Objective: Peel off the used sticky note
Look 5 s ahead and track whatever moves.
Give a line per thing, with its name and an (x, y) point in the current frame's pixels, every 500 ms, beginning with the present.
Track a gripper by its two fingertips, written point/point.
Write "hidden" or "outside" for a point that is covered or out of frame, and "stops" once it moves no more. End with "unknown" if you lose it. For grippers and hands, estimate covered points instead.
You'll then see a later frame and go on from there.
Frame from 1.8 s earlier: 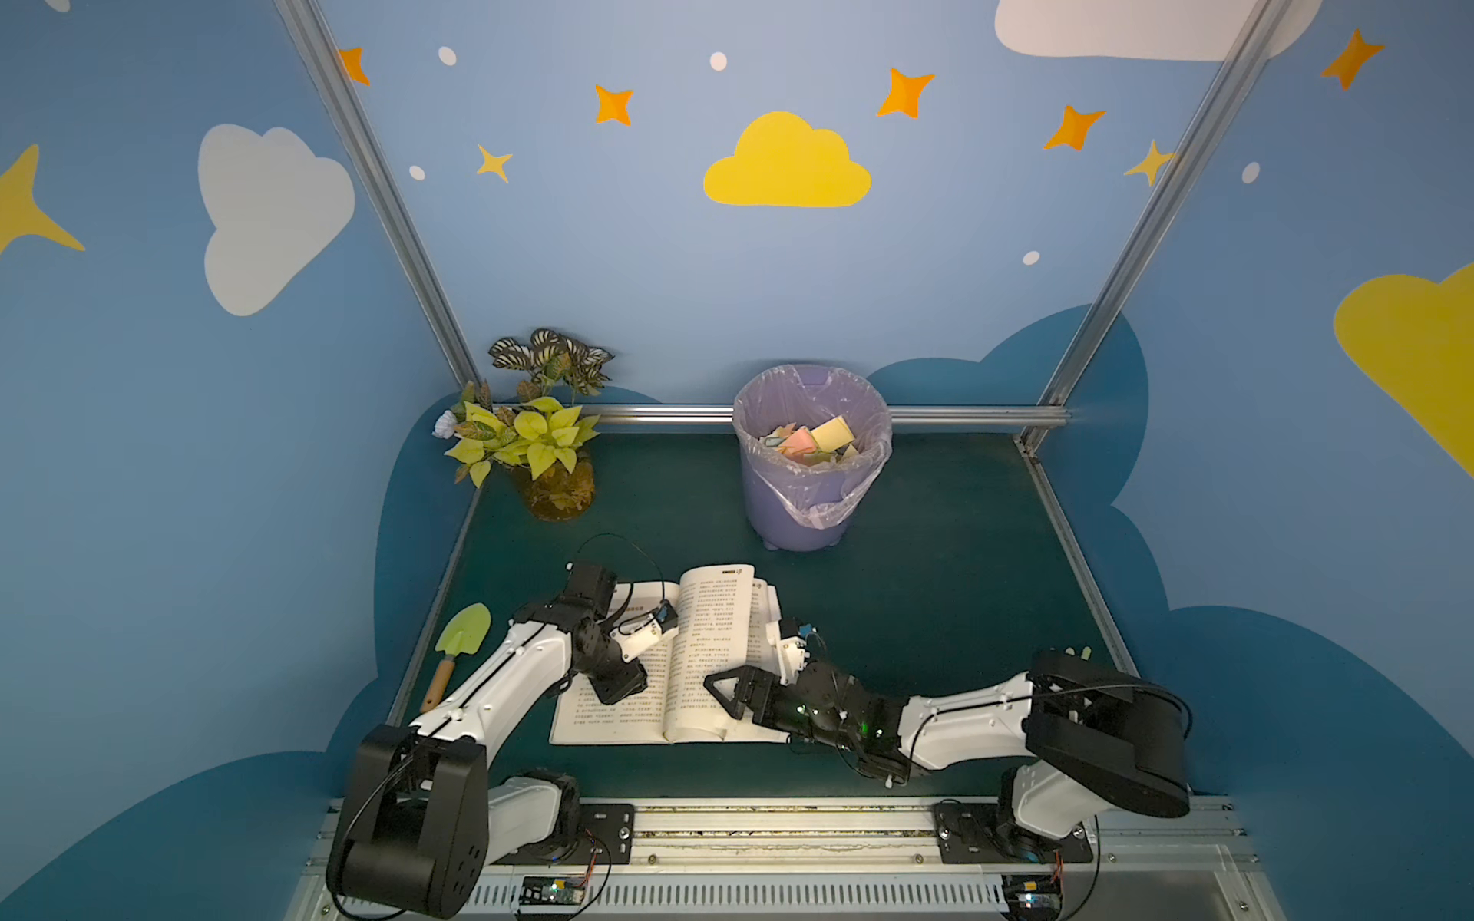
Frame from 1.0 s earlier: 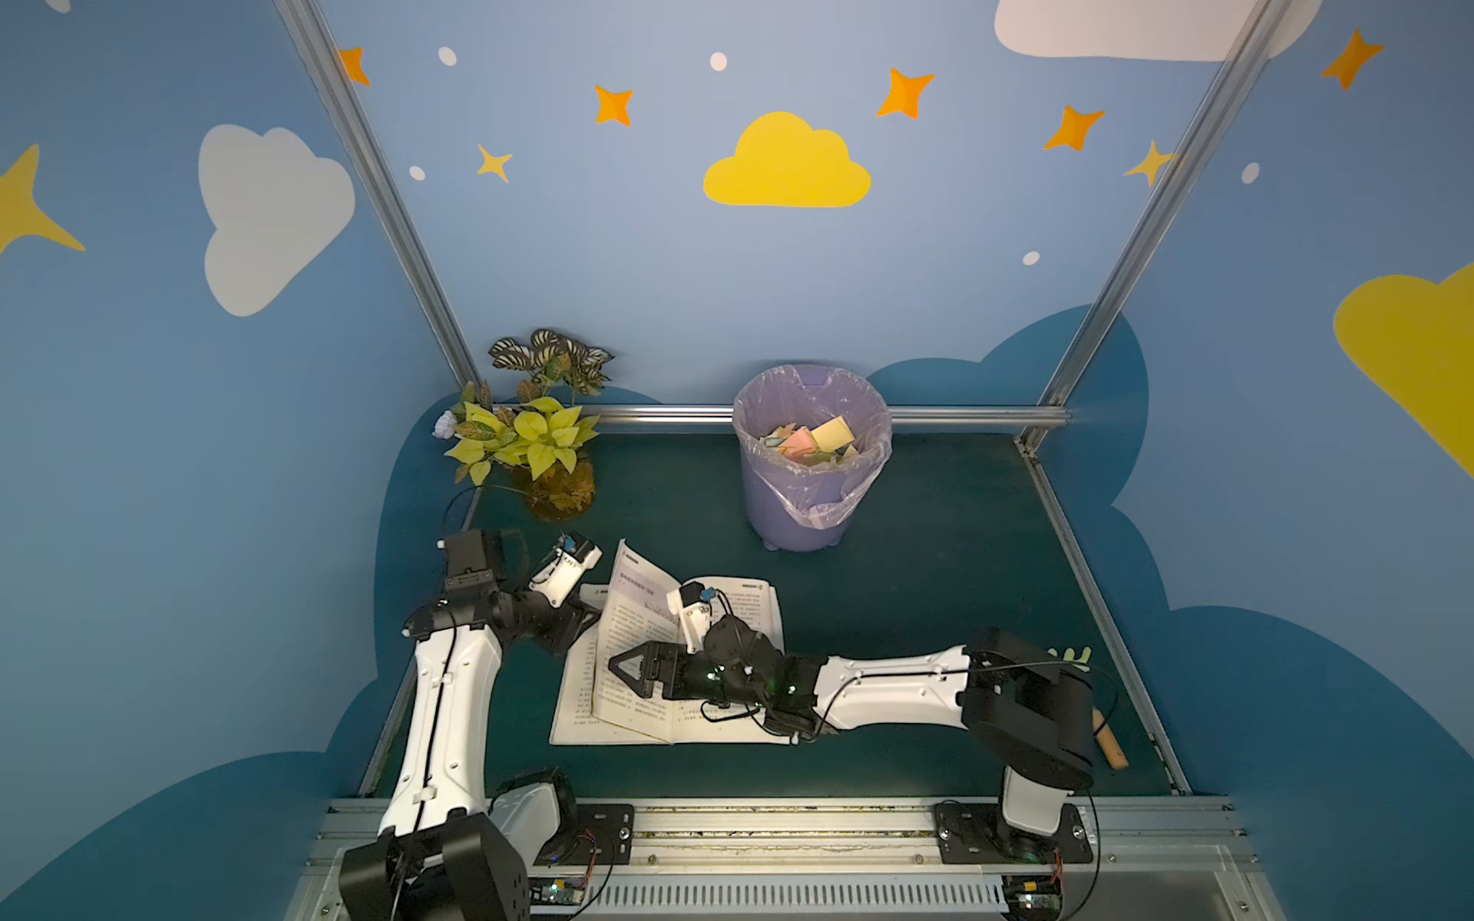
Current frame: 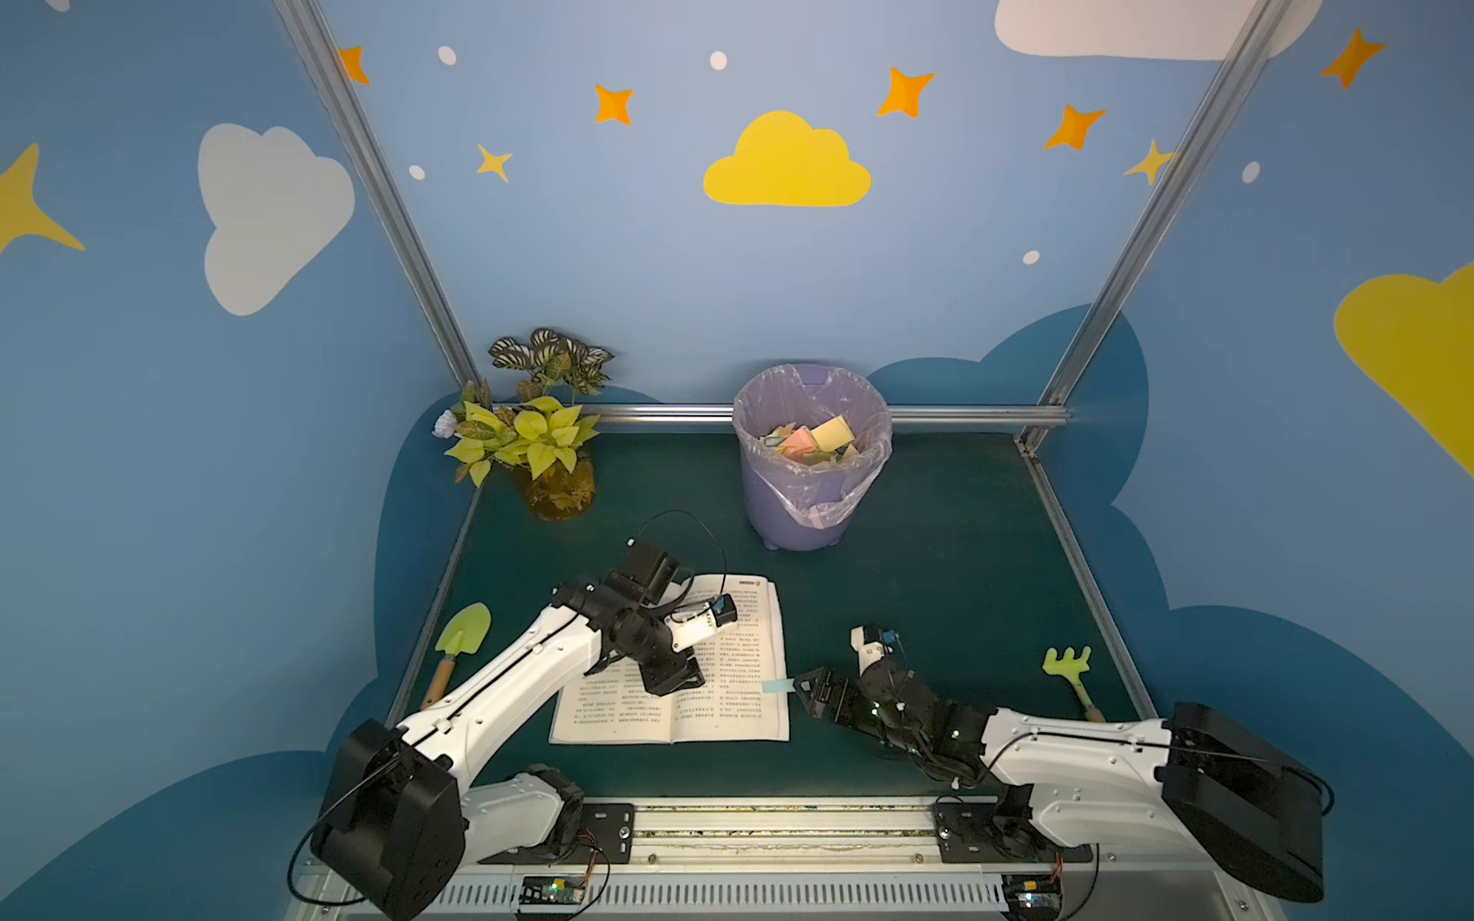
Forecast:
light blue sticky note: (778, 686) (778, 686) (778, 686) (781, 688) (778, 691) (769, 711) (824, 628) (865, 473) (857, 399) hidden hidden
robot's left gripper: (692, 654)/(701, 682) (702, 654)/(711, 682) (719, 649)/(727, 675) (739, 656)/(744, 680) (738, 657)/(743, 677) (739, 656)/(744, 675) (717, 613)/(726, 636) (648, 607)/(672, 632) stops
robot's right gripper: (797, 679)/(834, 691) (780, 667)/(801, 679) (778, 680)/(782, 683) (795, 679)/(801, 681) (790, 682)/(790, 682) (783, 698)/(783, 698) (858, 623)/(858, 623) (904, 458)/(904, 458) (879, 385)/(879, 385) (837, 393)/(837, 393) (813, 410)/(846, 407)

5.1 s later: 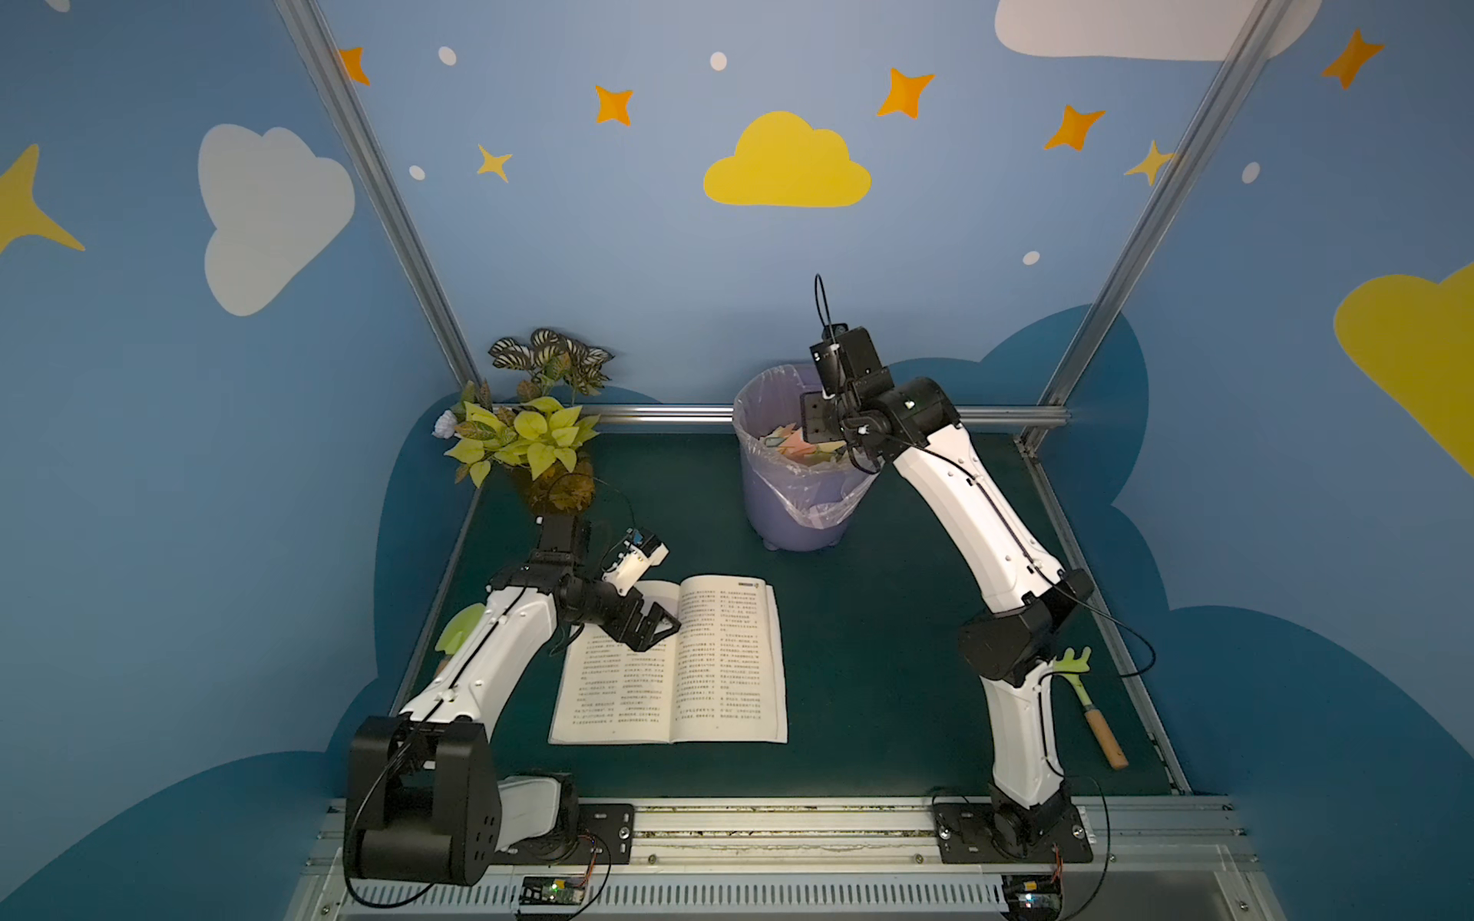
robot's left gripper: (642, 597)/(678, 625) (642, 598)/(677, 626) (642, 597)/(677, 626) (642, 598)/(677, 628) (642, 597)/(677, 627) (631, 596)/(667, 628) (598, 630)/(633, 663) (593, 646)/(619, 676) stops
robot's right gripper: (810, 413)/(847, 408) (789, 444)/(836, 434) (799, 460)/(852, 452) (813, 470)/(867, 464) (819, 436)/(876, 437) (788, 488)/(843, 483) (808, 604)/(856, 609) (789, 637)/(828, 652) (730, 624)/(749, 639) (716, 629)/(726, 635) (725, 643)/(726, 643)

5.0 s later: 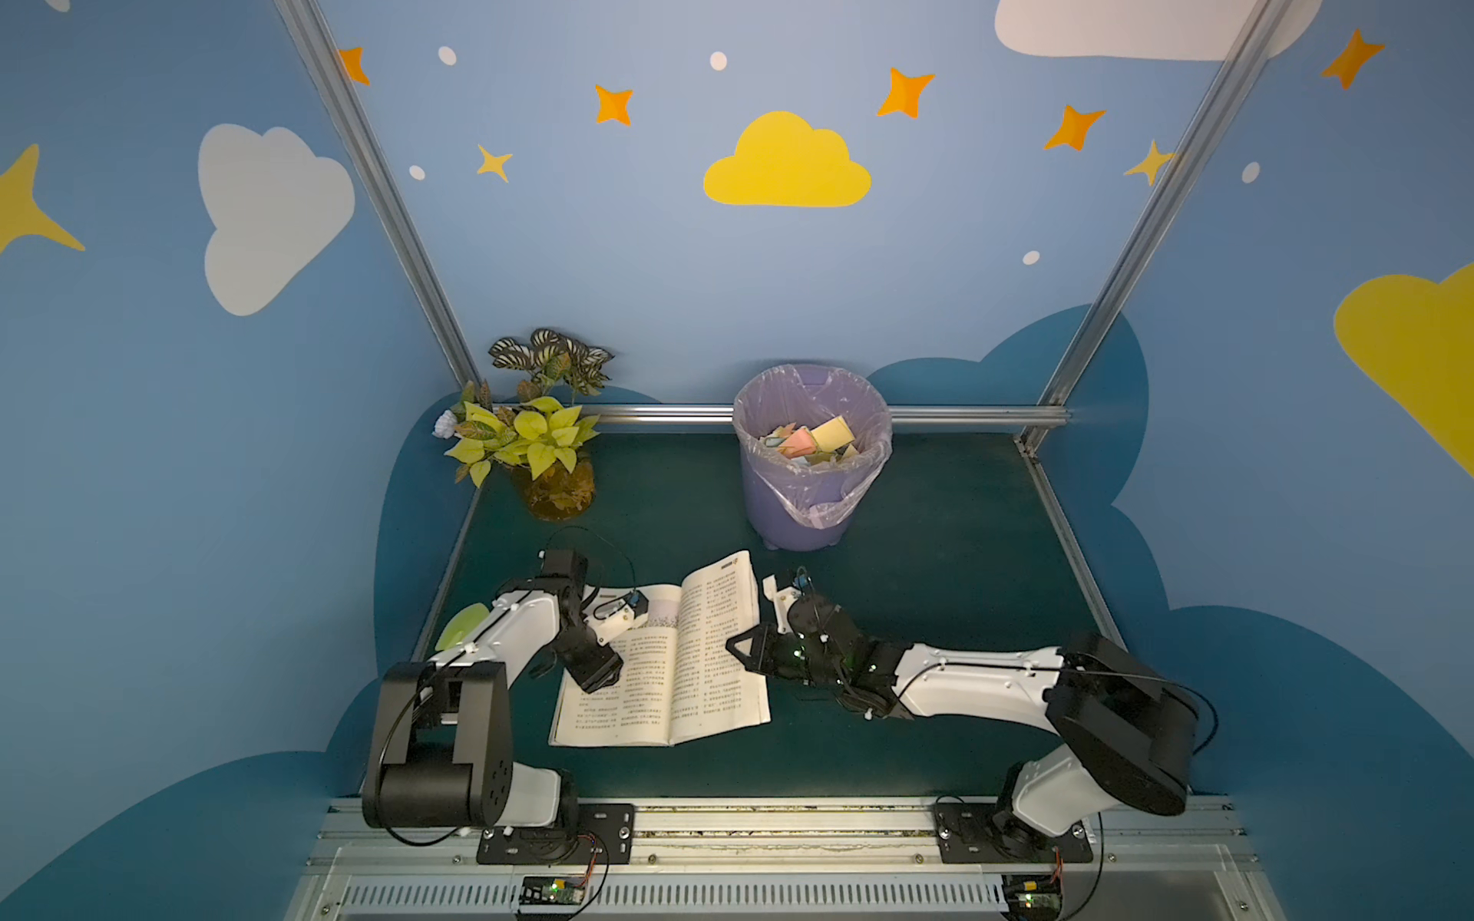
magazine: (661, 656) (696, 661) (730, 667) (737, 668) (737, 668) (722, 664) (703, 658) (697, 655) (697, 653) (705, 651) (739, 647)
robot's left gripper: (596, 656)/(615, 681) (623, 646)/(647, 683) (627, 652)/(650, 687) (644, 659)/(665, 695) (659, 664)/(675, 695) (658, 664)/(673, 692) (657, 664)/(669, 687) (657, 664)/(668, 684) (656, 664)/(668, 684) (656, 664)/(667, 684) (643, 661)/(660, 688)
robot's right gripper: (727, 644)/(728, 644) (798, 647)/(798, 647) (696, 651)/(744, 640) (774, 657)/(822, 658) (788, 671)/(825, 683) (757, 653)/(778, 666) (740, 654)/(751, 665) (728, 653)/(741, 665) (716, 654)/(729, 662) (711, 651)/(720, 655) (746, 649)/(747, 649)

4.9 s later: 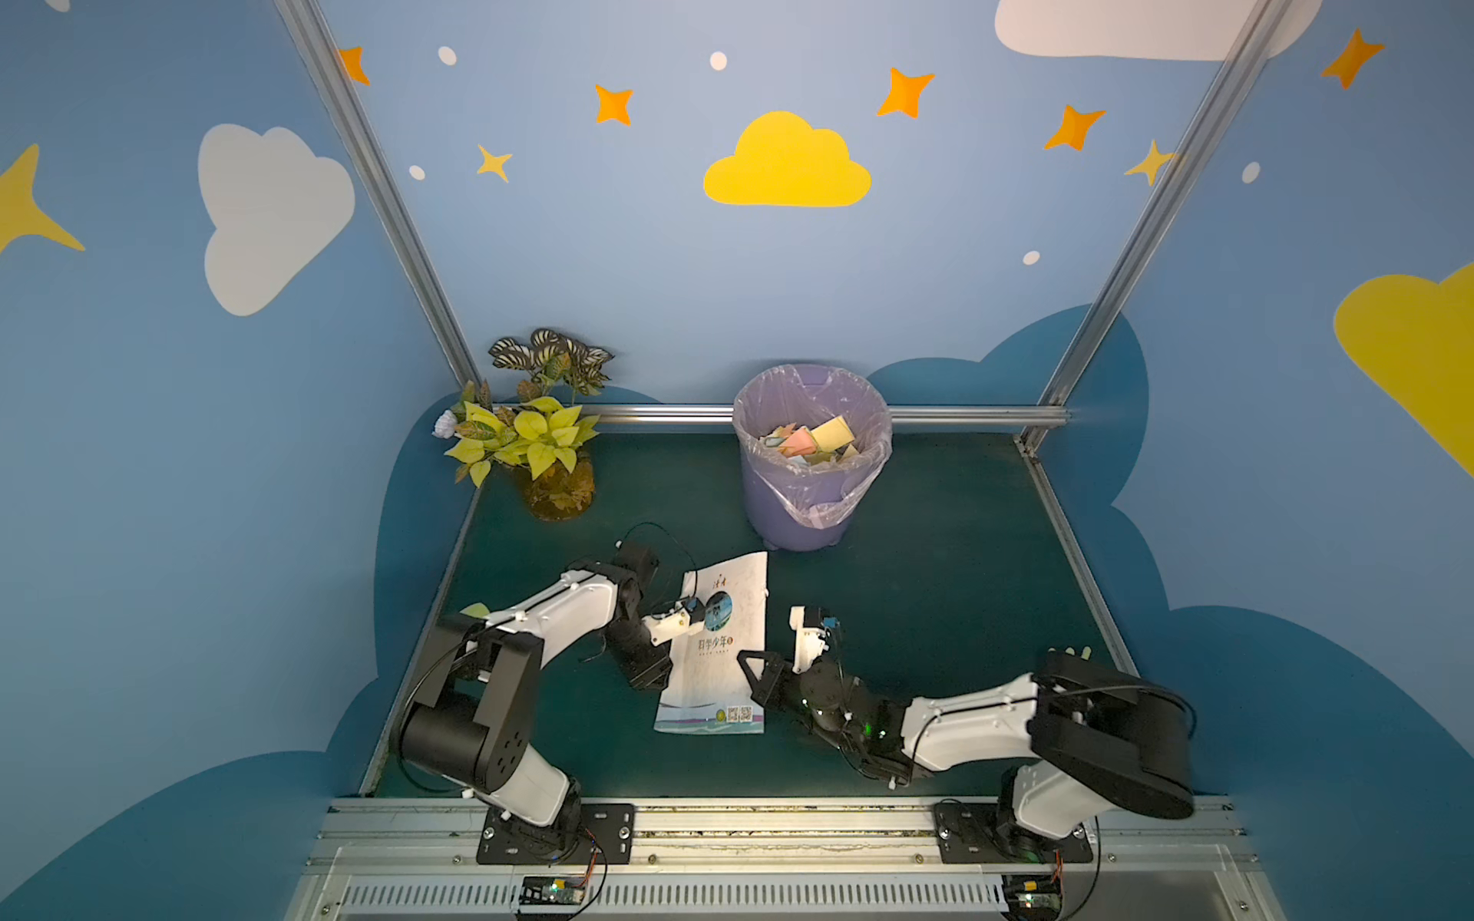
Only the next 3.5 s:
magazine: (714, 649) (837, 640) (806, 653) (749, 668) stops
robot's left gripper: (651, 664)/(664, 687) (626, 637)/(656, 675) (615, 633)/(645, 666) (613, 639)/(643, 670) (613, 628)/(645, 655) (617, 589)/(657, 606) (611, 572)/(656, 592) (617, 571)/(662, 591)
robot's right gripper: (740, 654)/(741, 654) (837, 653)/(839, 653) (783, 665)/(785, 664) (681, 668)/(711, 665) (683, 653)/(741, 644) (898, 604)/(957, 621) (1012, 582)/(1070, 615) (985, 572)/(1041, 594)

